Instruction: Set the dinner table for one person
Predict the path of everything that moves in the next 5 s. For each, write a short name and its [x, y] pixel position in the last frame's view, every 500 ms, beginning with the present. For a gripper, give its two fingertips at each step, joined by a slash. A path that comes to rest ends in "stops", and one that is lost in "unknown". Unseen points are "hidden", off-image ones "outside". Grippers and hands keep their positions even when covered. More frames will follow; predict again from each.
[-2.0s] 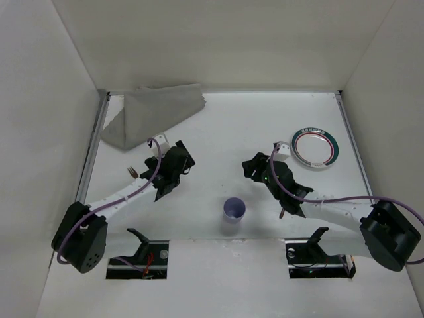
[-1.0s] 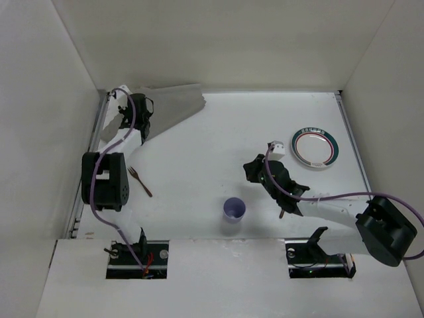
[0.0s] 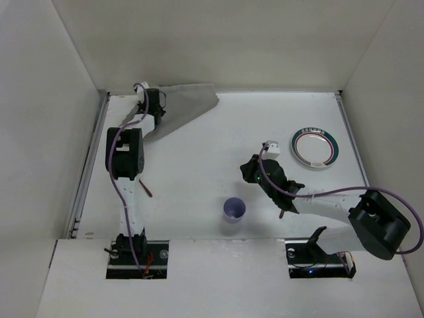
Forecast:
grey cloth placemat: [168, 110] [211, 129] [211, 130] [212, 131] [213, 132] [217, 134] [228, 135] [237, 136] [222, 137] [210, 137] [209, 137]
robot's left gripper: [156, 113]/[159, 112] [191, 135]/[197, 132] [172, 124]/[182, 117] [172, 119]/[178, 113] [181, 115]/[182, 114] [265, 110]/[267, 110] [228, 127]/[239, 126] [185, 148]/[195, 144] [172, 145]/[173, 145] [163, 137]/[171, 133] [188, 156]/[194, 153]
robot's right gripper: [241, 166]/[242, 166] [244, 161]/[245, 161] [244, 161]/[245, 161] [242, 165]/[243, 165] [242, 164]/[243, 164] [266, 157]/[267, 158] [272, 159]/[273, 159] [266, 160]/[269, 162] [263, 160]/[269, 162] [254, 161]/[255, 162] [259, 138]/[269, 144]

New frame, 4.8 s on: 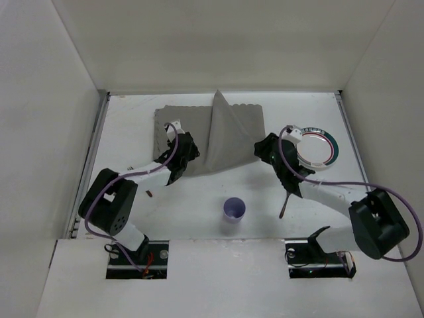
grey cloth placemat: [209, 137] [209, 137] [211, 139] [214, 141] stops
robot's left gripper: [188, 149]/[195, 146] [189, 157]/[194, 154] [189, 155]/[193, 152] [189, 155]/[192, 152] [188, 155]/[191, 152] [188, 155]/[191, 152] [187, 155]/[191, 152] [182, 155]/[187, 149] [175, 156]/[179, 150] [173, 156]/[177, 150] [180, 156]/[183, 151]
robot's right gripper: [256, 144]/[265, 148] [258, 143]/[263, 146] [266, 159]/[268, 160] [258, 147]/[266, 150] [262, 143]/[268, 146] [262, 139]/[270, 143] [261, 145]/[261, 145] [269, 142]/[269, 142] [269, 140]/[277, 144] [258, 144]/[267, 148] [263, 132]/[264, 133]

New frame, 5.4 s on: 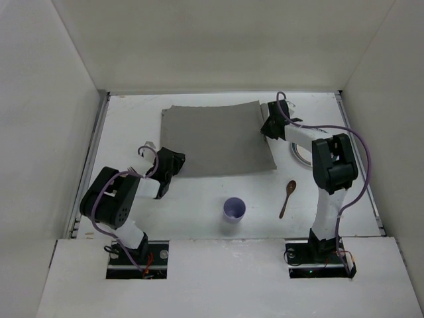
green-rimmed white plate: [315, 148] [315, 148] [315, 148] [315, 148] [315, 147] [315, 149] [314, 149] [289, 133] [258, 124] [223, 140] [223, 141]
robot's right gripper: [265, 132]/[266, 133] [269, 139]/[270, 140] [273, 134]/[284, 140] [306, 137]/[314, 149] [322, 156]/[324, 165] [324, 154]/[326, 162] [321, 167]/[322, 174] [323, 160]/[323, 160] [266, 133]/[266, 133] [240, 145]/[241, 146] [244, 141]/[252, 147]

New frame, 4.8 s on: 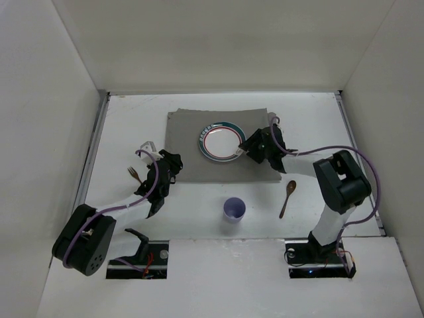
purple cup: [234, 210] [234, 210] [234, 210] [235, 207] [248, 157] [259, 117] stops
robot's right gripper: [240, 146]/[247, 153] [245, 161]/[245, 161] [244, 201]/[250, 197] [241, 201]/[241, 201] [260, 120]/[260, 120] [270, 115]/[270, 115] [267, 116]/[269, 116] [267, 112]/[276, 114] [286, 168]/[288, 169] [286, 191]/[291, 194] [285, 197]/[287, 198]

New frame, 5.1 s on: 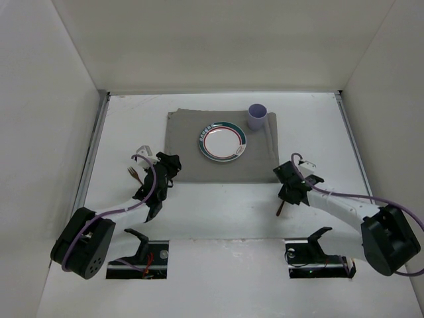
wooden spoon: [286, 197] [276, 170] [255, 154] stops
robot's left gripper: [169, 160]/[176, 155] [169, 160]/[176, 155] [169, 160]/[176, 155] [169, 160]/[176, 155] [170, 160]/[177, 155] [163, 153]/[166, 151] [135, 179]/[142, 174] [138, 183]/[143, 178] [140, 184]/[144, 181] [147, 166]/[149, 165] [182, 143]/[185, 144]
robot's right gripper: [286, 197]/[286, 197] [271, 158]/[271, 158] [255, 151]/[255, 151] [256, 152]/[259, 152] [253, 145]/[264, 145] [235, 166]/[235, 165] [232, 167]/[239, 166] [229, 171]/[237, 169] stops

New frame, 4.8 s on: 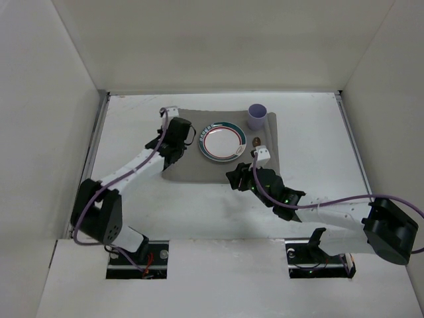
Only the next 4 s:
robot's left gripper: [172, 143]/[174, 143] [184, 147]/[186, 148] [182, 151]/[184, 151] [182, 151]/[184, 151] [176, 150]/[186, 152] [163, 144]/[189, 141] [151, 168]/[174, 158] [147, 184]/[167, 171] [145, 184]/[165, 170]
robot's right gripper: [226, 173]/[236, 170] [229, 170]/[238, 169] [229, 170]/[238, 168] [229, 170]/[238, 169] [229, 170]/[239, 168] [231, 169]/[237, 169] [240, 163]/[241, 163] [272, 140]/[282, 143] [294, 120]/[307, 126]

